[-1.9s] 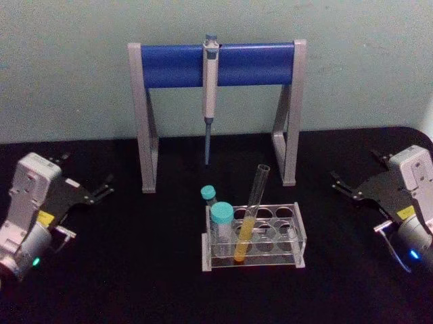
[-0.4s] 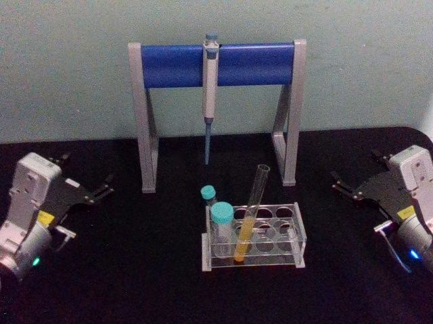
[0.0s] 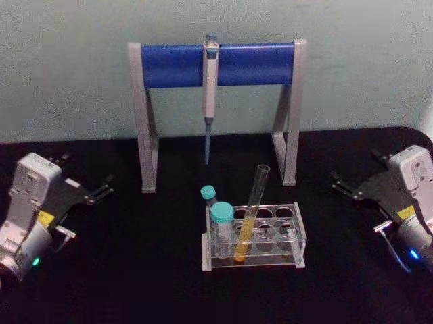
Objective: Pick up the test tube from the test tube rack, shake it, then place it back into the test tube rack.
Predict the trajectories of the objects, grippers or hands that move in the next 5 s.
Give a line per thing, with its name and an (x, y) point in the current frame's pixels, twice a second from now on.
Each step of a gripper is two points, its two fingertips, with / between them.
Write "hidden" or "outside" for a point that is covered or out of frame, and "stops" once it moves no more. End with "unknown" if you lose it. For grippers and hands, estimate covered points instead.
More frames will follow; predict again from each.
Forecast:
robot's right gripper: (336, 173)/(375, 152) (336, 173)/(375, 152) (328, 190)/(367, 167) (292, 205)/(328, 182) (259, 210)/(290, 189) (243, 198)/(272, 181) (236, 197)/(266, 180) (236, 197)/(266, 180) (241, 194)/(261, 183) (249, 191)/(256, 186) (249, 191)/(256, 186)

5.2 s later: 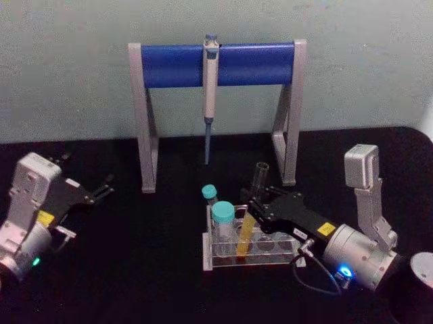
glass test tube with orange liquid: (252, 210) (246, 213) (248, 208) (251, 184) (262, 175) (273, 166) (283, 157) (256, 167) (261, 150) (280, 149) (276, 155)
robot's right gripper: (246, 190)/(254, 185) (237, 195)/(245, 189) (238, 190)/(246, 183) (242, 165)/(250, 158) (249, 131)/(257, 124) (258, 122)/(267, 116) (274, 141)/(282, 134) (247, 150)/(255, 143) (252, 131)/(260, 125) (272, 128)/(281, 122) (274, 150)/(282, 142)

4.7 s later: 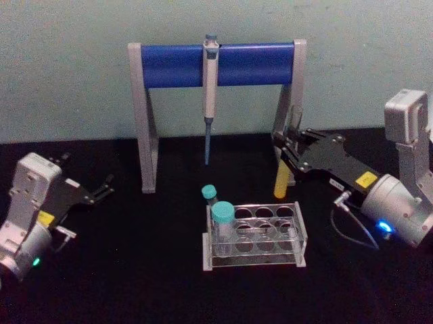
glass test tube with orange liquid: (288, 152) (268, 156) (259, 150) (273, 146) (284, 160) (286, 172) (262, 173) (266, 154) (269, 153) stops
robot's right gripper: (280, 135)/(289, 128) (260, 155)/(268, 148) (251, 132)/(260, 126) (265, 127)/(274, 121) (284, 132)/(293, 126) (277, 160)/(285, 153) (250, 153)/(258, 146) (260, 135)/(268, 128) stops

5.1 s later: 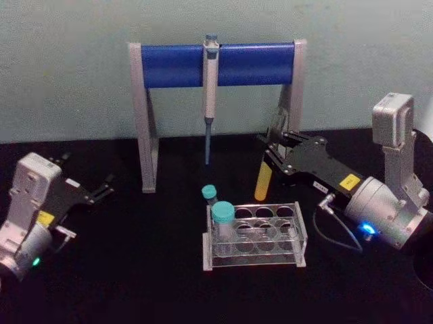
glass test tube with orange liquid: (271, 154) (269, 157) (259, 177) (253, 186) (251, 191) (250, 198) (249, 205) (247, 211) (245, 215) stops
robot's right gripper: (262, 136)/(271, 130) (260, 140)/(268, 133) (250, 161)/(257, 153) (244, 169)/(251, 161) (242, 174)/(249, 167) (241, 181)/(247, 174) (239, 189)/(246, 181) (237, 195)/(244, 188) (235, 199)/(242, 192) (235, 199)/(242, 192) (232, 201)/(244, 188)

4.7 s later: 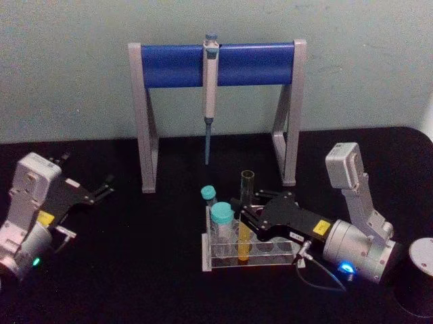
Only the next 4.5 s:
robot's right gripper: (235, 199)/(242, 192) (229, 204)/(246, 186) (225, 210)/(251, 181) (231, 190)/(260, 161) (289, 135)/(330, 112) (315, 168)/(357, 153) (312, 196)/(351, 183) (308, 202)/(347, 189) stops

